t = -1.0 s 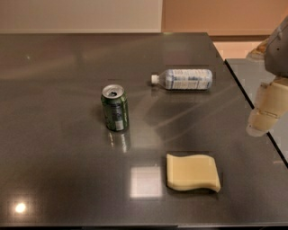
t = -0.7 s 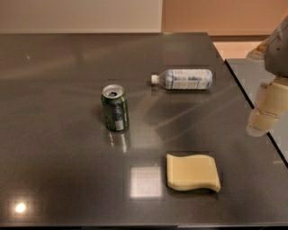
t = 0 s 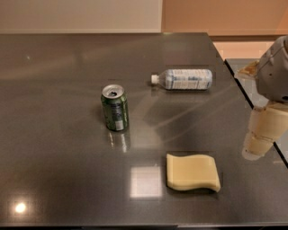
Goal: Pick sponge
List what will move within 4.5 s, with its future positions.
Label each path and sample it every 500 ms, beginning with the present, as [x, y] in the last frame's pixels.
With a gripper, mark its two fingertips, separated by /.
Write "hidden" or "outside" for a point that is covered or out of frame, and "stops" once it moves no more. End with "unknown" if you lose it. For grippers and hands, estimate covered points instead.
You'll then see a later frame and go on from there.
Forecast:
yellow sponge: [193, 173] [193, 173] [193, 173] [193, 173] [193, 173] [193, 173] [193, 172] [196, 159] [201, 142] [211, 120]
robot gripper: [236, 75]/[250, 157] [222, 93]/[240, 177] [207, 111]/[224, 199] [196, 122]/[214, 209] [186, 134]/[203, 219] [184, 147]/[194, 206] [185, 155]/[188, 187] [188, 142]/[191, 173] [192, 126]/[194, 155] [202, 104]/[205, 133]

